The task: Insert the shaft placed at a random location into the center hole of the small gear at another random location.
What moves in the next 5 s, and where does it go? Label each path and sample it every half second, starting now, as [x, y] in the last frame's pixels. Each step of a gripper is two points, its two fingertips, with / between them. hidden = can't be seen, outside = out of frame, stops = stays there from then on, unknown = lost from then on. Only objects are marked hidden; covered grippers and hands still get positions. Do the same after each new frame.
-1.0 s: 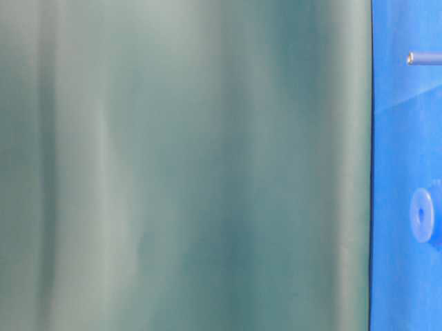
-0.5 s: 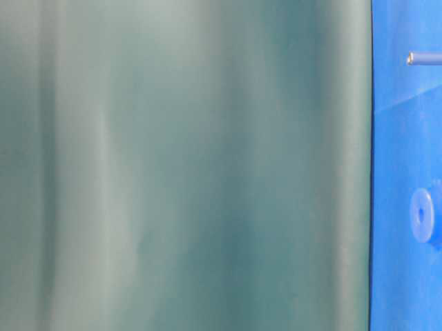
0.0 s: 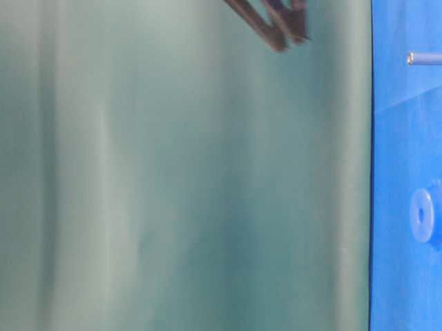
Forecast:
light blue shaft with metal tip: [439, 59] [439, 59] [439, 59] [420, 59] [393, 69] [376, 110] [359, 151] [346, 195] [360, 216] [382, 218] [402, 217]
black robot gripper: [301, 41]/[282, 49] [397, 67]/[369, 66] [414, 68]/[397, 68] [402, 68]/[392, 69] [375, 77]/[369, 80] [358, 119]/[353, 121] [341, 161]/[337, 162] [328, 205]/[324, 205] [342, 226]/[338, 226] [365, 229]/[361, 229] [385, 229]/[381, 229]

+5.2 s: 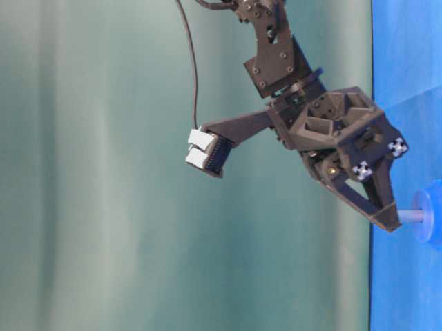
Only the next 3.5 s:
light blue shaft with metal tip: [411, 217] hidden hidden hidden [440, 215] stops
black robot gripper: [394, 228]/[390, 228] [407, 228]/[403, 228] [417, 228]/[412, 228] [418, 228]/[412, 227] [405, 231]/[395, 226] [326, 219]/[318, 215] [285, 183]/[280, 181] [276, 114]/[267, 116]

